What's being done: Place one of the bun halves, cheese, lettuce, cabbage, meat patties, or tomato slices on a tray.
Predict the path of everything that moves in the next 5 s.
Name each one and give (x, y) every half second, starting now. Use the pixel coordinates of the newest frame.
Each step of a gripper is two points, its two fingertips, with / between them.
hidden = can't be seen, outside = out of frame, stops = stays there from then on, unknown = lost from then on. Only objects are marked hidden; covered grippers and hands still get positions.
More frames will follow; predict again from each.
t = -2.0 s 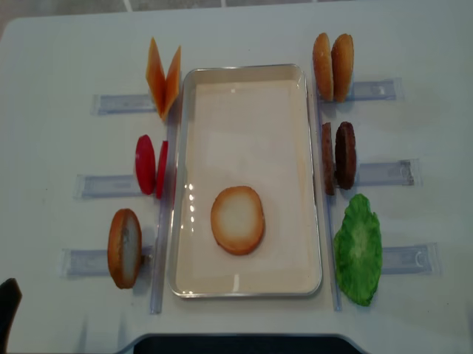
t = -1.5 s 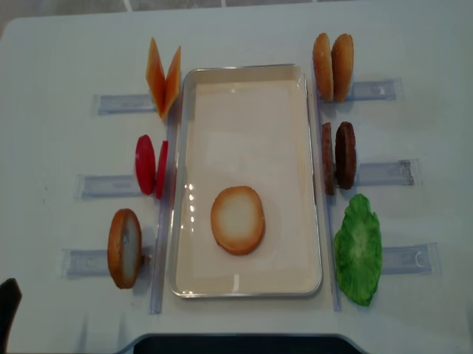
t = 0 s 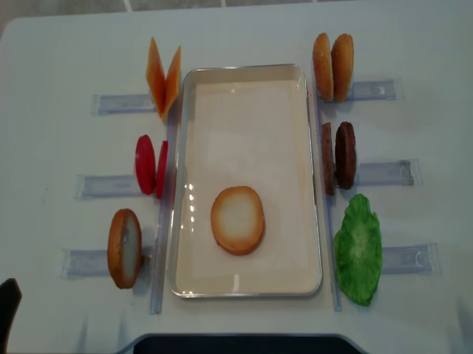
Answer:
green lettuce leaf: (362, 243) (362, 243) (362, 243) (362, 243) (362, 243) (362, 243) (362, 243) (361, 240) (353, 226) (290, 186) (230, 198)
right black gripper: outside outside (455, 205)/(466, 209) (417, 224)/(439, 229) (375, 247)/(398, 254) (354, 245)/(374, 251) (354, 241)/(371, 248) (363, 239)/(370, 242) (356, 226)/(363, 229) (299, 188)/(304, 192) (239, 195)/(244, 199)

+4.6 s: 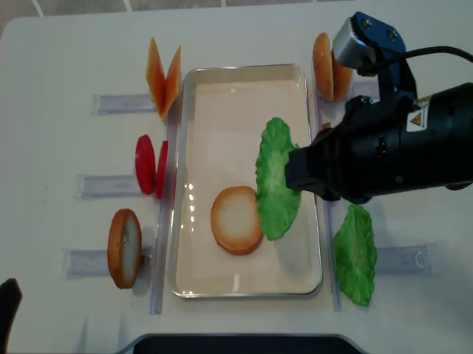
green lettuce leaf: (278, 178) (217, 203) (205, 211) (214, 212) (222, 215) (226, 217) (231, 218) stops
right black gripper: (287, 181)/(293, 184) (227, 199)/(232, 203) (214, 206)/(219, 209) (221, 207)/(226, 210) (229, 209)/(234, 212) (239, 206)/(256, 206) (268, 186)/(290, 191) (330, 154)/(354, 162) (416, 151)/(430, 170) (445, 163)/(460, 186) (467, 227)/(472, 230)

